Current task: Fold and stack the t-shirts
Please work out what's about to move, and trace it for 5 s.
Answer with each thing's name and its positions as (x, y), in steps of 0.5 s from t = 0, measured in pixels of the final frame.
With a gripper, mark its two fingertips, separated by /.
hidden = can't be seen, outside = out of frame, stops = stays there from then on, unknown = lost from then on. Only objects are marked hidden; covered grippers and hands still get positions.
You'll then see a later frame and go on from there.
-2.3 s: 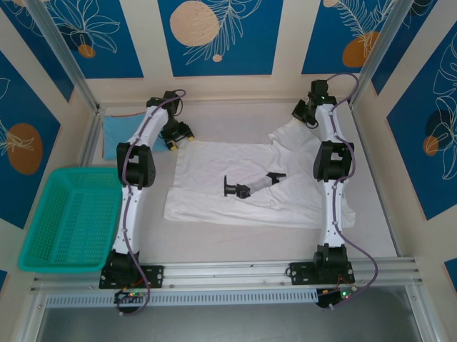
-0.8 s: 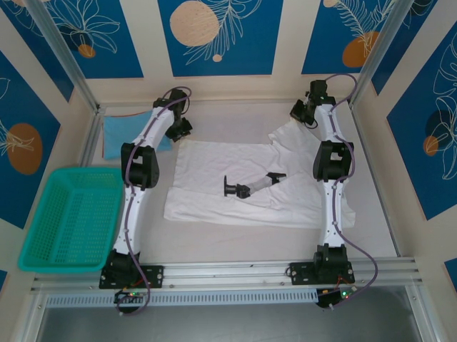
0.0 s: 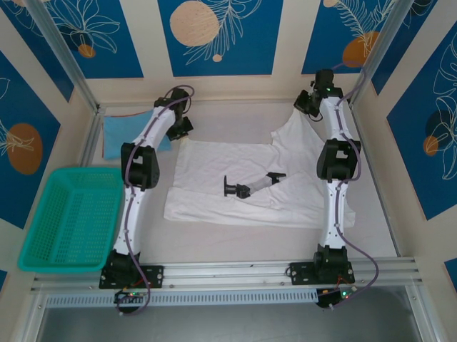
white t-shirt with dark print: (263, 180) (262, 179) (261, 182) (257, 185) (257, 185) (257, 186) (256, 186) (256, 186) (256, 186) (256, 187) (257, 190)
robot's left gripper: (183, 137)/(183, 137) (182, 128)/(182, 128) (177, 140)/(177, 140) (173, 144)/(176, 144) (176, 151)/(186, 147) (178, 145)/(187, 139) (176, 142)/(184, 136) (179, 141)/(182, 139) (182, 139)/(182, 139) (181, 132)/(181, 132) (174, 150)/(174, 150)
robot's right gripper: (298, 107)/(298, 107) (304, 110)/(304, 110) (310, 136)/(311, 136) (316, 160)/(316, 160) (312, 160)/(312, 160) (302, 163)/(302, 163) (299, 166)/(300, 167) (299, 166)/(300, 167) (300, 166)/(301, 167) (311, 173)/(311, 173) (321, 184)/(321, 184)

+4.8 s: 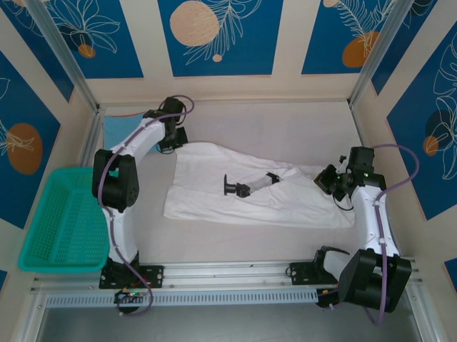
robot's left gripper: (176, 145)/(176, 145) (171, 156)/(171, 156) (173, 173)/(173, 173) (150, 176)/(165, 174) (189, 147)/(197, 147) (191, 158)/(198, 158) (176, 154)/(183, 154) (183, 152)/(199, 151) (210, 152)/(227, 149) (247, 164)/(259, 160) (244, 166)/(256, 164)
robot's right gripper: (317, 181)/(317, 182) (325, 185)/(326, 185) (335, 187)/(335, 188) (334, 189)/(340, 199) (325, 183)/(327, 186) (331, 167)/(333, 169) (337, 155)/(342, 161) (307, 155)/(317, 164) (292, 171)/(300, 176) (296, 170)/(305, 176) (296, 177)/(299, 180)

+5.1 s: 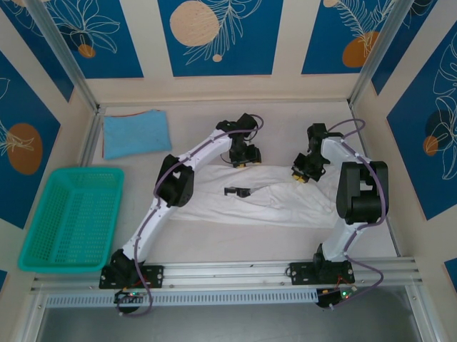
white t-shirt with dark print: (260, 195) (260, 195) (260, 195) (260, 195) (260, 195) (253, 192) (253, 190) (249, 184) (244, 175) (238, 166) (246, 167)
robot's left gripper: (244, 166)/(256, 164) (243, 166)/(255, 165) (242, 166)/(256, 165) (219, 156)/(235, 157) (194, 173)/(207, 175) (176, 170)/(193, 169) (175, 160)/(197, 158) (170, 171)/(195, 172) (180, 179)/(204, 185) (198, 194)/(214, 201) (211, 208)/(226, 213)
robot's right gripper: (296, 178)/(298, 179) (291, 192)/(291, 192) (278, 206)/(286, 212) (305, 187)/(309, 193) (322, 178)/(326, 184) (332, 167)/(338, 178) (309, 166)/(314, 174) (297, 145)/(302, 152) (268, 114)/(274, 123) (279, 87)/(291, 99) (286, 164)/(300, 176)

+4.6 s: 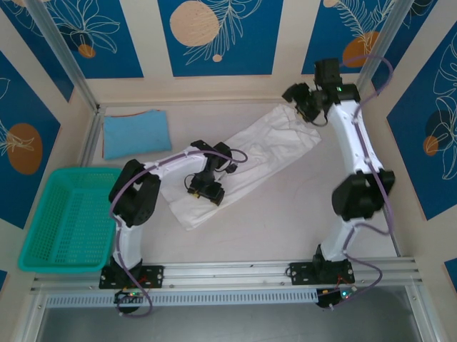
white t-shirt with dark print: (237, 164) (248, 168) (259, 178) (259, 178) (252, 178) (245, 178) (239, 178) stops
robot's left gripper: (199, 197)/(213, 204) (220, 211)/(235, 217) (251, 223)/(274, 227) (215, 184)/(242, 186) (168, 175)/(194, 175) (149, 183)/(176, 183) (150, 187)/(176, 187) (185, 211)/(203, 208) (195, 231)/(209, 228) (197, 232)/(208, 229) (198, 233)/(207, 232)
robot's right gripper: (285, 99)/(297, 111) (288, 167)/(302, 179) (300, 177)/(315, 191) (297, 164)/(309, 178) (273, 126)/(283, 136) (245, 125)/(255, 134) (231, 117)/(243, 129) (257, 174)/(270, 182) (263, 230)/(271, 236) (261, 242)/(268, 247) (259, 241)/(265, 244)

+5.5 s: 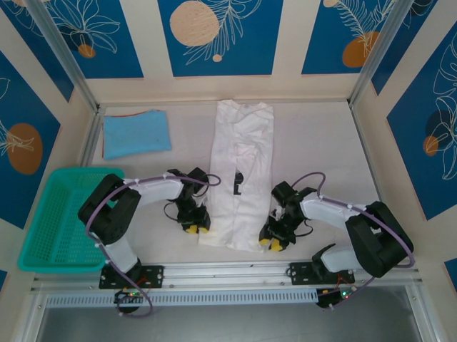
white t-shirt with dark print: (239, 178) (239, 178) (240, 179) (241, 172) (243, 161) (244, 153) (244, 151) (243, 150) (243, 150) (234, 160) (229, 165)
robot's left gripper: (198, 234)/(206, 233) (203, 235)/(203, 235) (203, 235)/(203, 235) (205, 238)/(205, 238) (214, 196)/(214, 196) (214, 163)/(214, 163) (212, 155)/(216, 152) (203, 147)/(207, 144) (222, 183)/(225, 183) (210, 203)/(213, 203) (200, 187)/(208, 187)
robot's right gripper: (262, 244)/(270, 248) (266, 247)/(267, 247) (275, 245)/(275, 246) (275, 245)/(276, 245) (282, 197)/(282, 198) (279, 157)/(279, 158) (274, 149)/(276, 153) (274, 150)/(278, 157) (262, 193)/(263, 195) (262, 204)/(263, 205) (262, 190)/(267, 196)

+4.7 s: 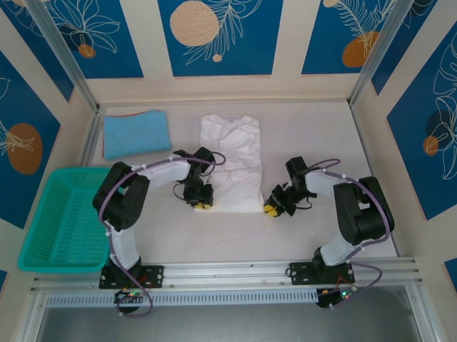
white t-shirt with dark print: (229, 165) (228, 165) (228, 165) (228, 165) (228, 165) (227, 165) (227, 165) (225, 165) (224, 164) (222, 164) (215, 169)
robot's left gripper: (203, 207)/(208, 207) (201, 180)/(210, 177) (199, 186)/(211, 181) (203, 181)/(209, 178) (202, 169)/(204, 168) (192, 163)/(201, 155) (211, 152)/(218, 149) (217, 166)/(223, 162) (201, 154)/(219, 143) (205, 179)/(215, 174) (184, 199)/(204, 189)
robot's right gripper: (265, 210)/(267, 212) (256, 178)/(261, 183) (253, 171)/(258, 176) (253, 170)/(257, 175) (253, 165)/(256, 170) (256, 155)/(261, 165) (249, 164)/(252, 169) (246, 168)/(253, 179) (249, 161)/(256, 170) (241, 183)/(246, 187) (247, 194)/(257, 203)

